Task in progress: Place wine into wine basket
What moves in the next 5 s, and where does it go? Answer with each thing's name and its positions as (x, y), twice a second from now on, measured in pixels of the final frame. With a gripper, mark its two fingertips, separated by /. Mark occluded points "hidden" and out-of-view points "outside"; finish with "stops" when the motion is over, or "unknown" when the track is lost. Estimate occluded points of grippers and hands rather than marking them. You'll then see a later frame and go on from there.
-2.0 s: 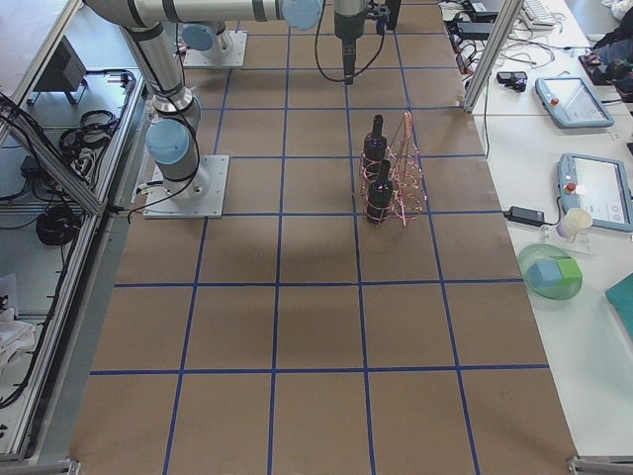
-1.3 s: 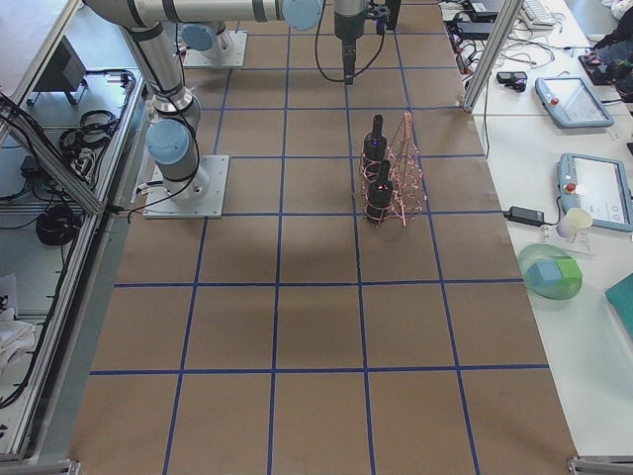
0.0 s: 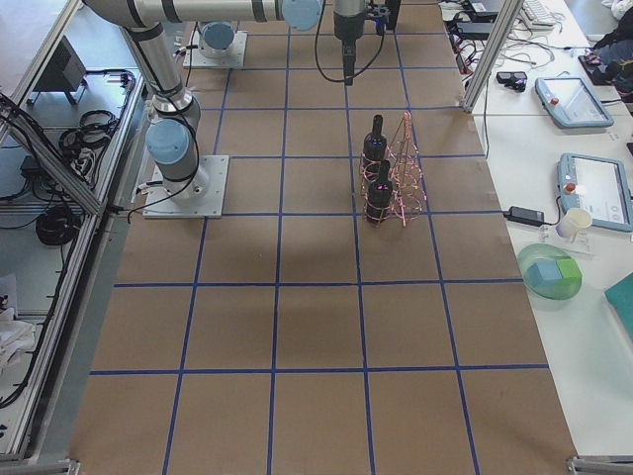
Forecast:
dark wine bottle: (394, 7) (394, 7) (394, 7) (394, 7) (393, 7) (393, 7) (391, 7) (377, 12) (366, 21) (356, 38) (350, 53)
robot's left gripper: outside outside outside outside outside outside outside outside outside (366, 7)/(365, 12) (356, 26)/(356, 31)

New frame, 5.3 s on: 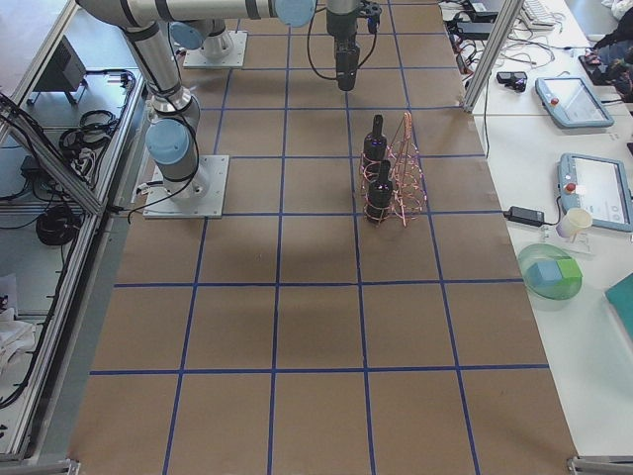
dark wine bottle: (348, 61) (347, 64) (346, 67) (345, 69) (344, 71) stops
robot's left gripper: (357, 29)/(357, 34) (357, 32)/(356, 37) (356, 36)/(356, 41) (355, 37)/(355, 43) (354, 40)/(354, 46) (354, 42)/(354, 47) (354, 42)/(353, 48) (351, 35)/(351, 50) (348, 20)/(348, 36) outside/(348, 4) outside
robot's right gripper: (341, 61)/(340, 81) (340, 61)/(340, 81) (340, 61)/(340, 82) (340, 62)/(340, 82) (339, 63)/(339, 83) (339, 63)/(339, 83) (339, 63)/(339, 83) (339, 63)/(339, 83) (340, 66)/(339, 85) (342, 62)/(341, 82) (345, 43)/(347, 60)

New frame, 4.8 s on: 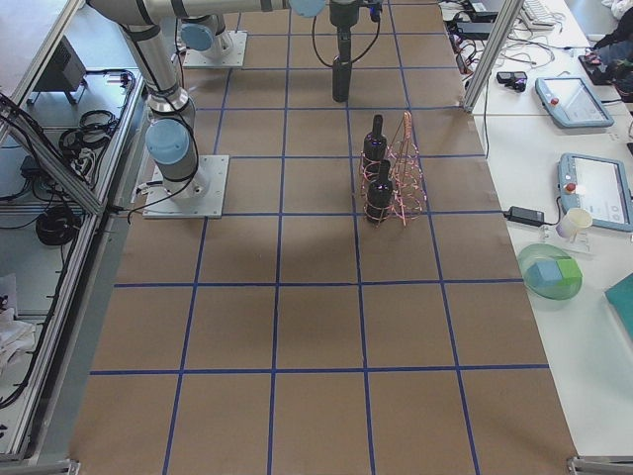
robot's right gripper: (343, 54)/(344, 72) (345, 35)/(347, 52) (343, 31)/(345, 47) (343, 33)/(344, 49) (343, 38)/(344, 54) (342, 44)/(343, 56) stops

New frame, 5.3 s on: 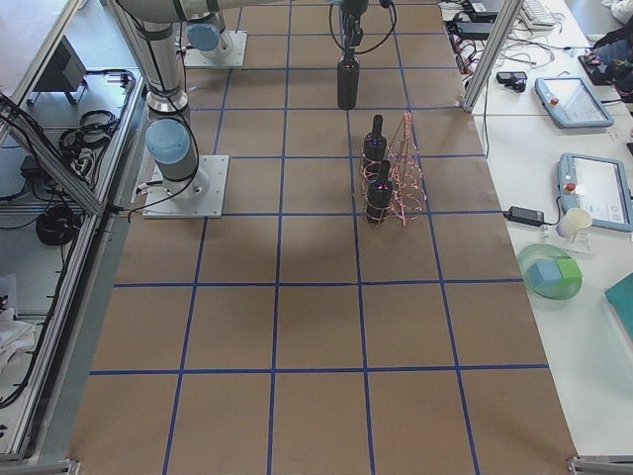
dark wine bottle: (348, 78) (344, 92) (341, 106) (354, 118) (365, 127) (375, 134) (379, 140) (382, 145) (381, 148) (380, 152) (380, 156)
robot's right gripper: (348, 48)/(350, 55) (341, 54)/(344, 61) (339, 72)/(342, 79) (350, 86)/(355, 93) (364, 96)/(369, 102) (373, 103)/(380, 109) (378, 110)/(385, 116) (380, 113)/(386, 120) (381, 119)/(388, 126) (380, 123)/(386, 130) (379, 127)/(386, 134)

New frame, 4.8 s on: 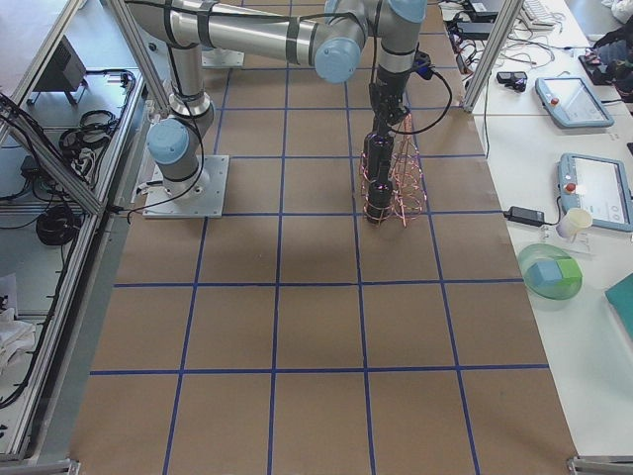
dark wine bottle: (380, 154) (380, 158) (380, 162) (379, 166) (379, 169) (378, 171) stops
robot's right gripper: (379, 125)/(386, 132) (380, 129)/(386, 136) (381, 133)/(387, 140) (380, 138)/(386, 145) (381, 142)/(387, 149) (380, 146)/(387, 153) (376, 138)/(391, 154) (367, 111)/(384, 129) (351, 75)/(357, 97) (344, 52)/(346, 73) (342, 54)/(344, 74)

